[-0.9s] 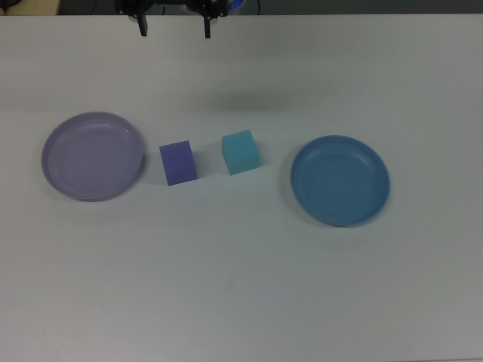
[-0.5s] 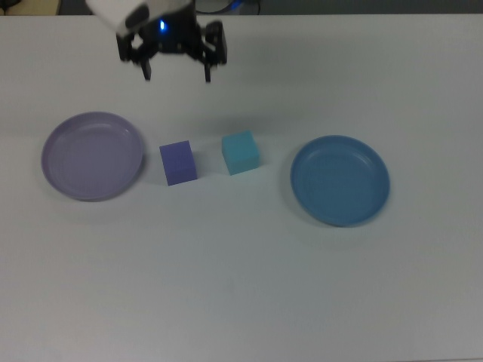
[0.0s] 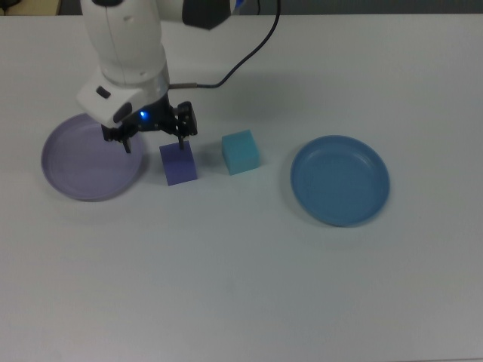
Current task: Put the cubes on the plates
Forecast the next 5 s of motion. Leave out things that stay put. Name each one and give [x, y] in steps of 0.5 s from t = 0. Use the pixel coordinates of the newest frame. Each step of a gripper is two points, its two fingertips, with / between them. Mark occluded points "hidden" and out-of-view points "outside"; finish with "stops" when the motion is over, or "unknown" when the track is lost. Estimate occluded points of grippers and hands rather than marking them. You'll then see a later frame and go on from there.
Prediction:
purple cube: [178, 163] [178, 163] [178, 163] [181, 164] [141, 146] [99, 155] [97, 164] stops
gripper: [132, 149]/[181, 146] [145, 159]/[190, 154] [152, 166]/[196, 161] [167, 169]/[196, 164] [138, 149]/[168, 147] [88, 156]/[117, 155] [65, 148]/[112, 148] [157, 146]/[203, 137] [215, 147]/[258, 136] [220, 152]/[261, 143] [226, 152]/[252, 146]

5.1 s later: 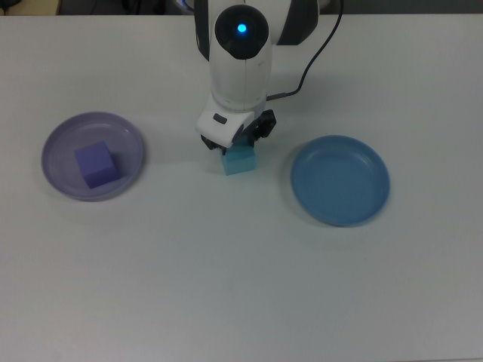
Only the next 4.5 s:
teal cube: [238, 154] [264, 149] [318, 161] [332, 175] [335, 177] stops
gripper: [226, 152]/[251, 146] [253, 141]/[278, 136] [308, 159]/[334, 154] [319, 171]/[352, 165] [289, 119]/[339, 115] [166, 67]/[220, 74] [160, 36]/[215, 43] [162, 41]/[216, 48] [148, 38]/[202, 46] [148, 38]/[202, 46]

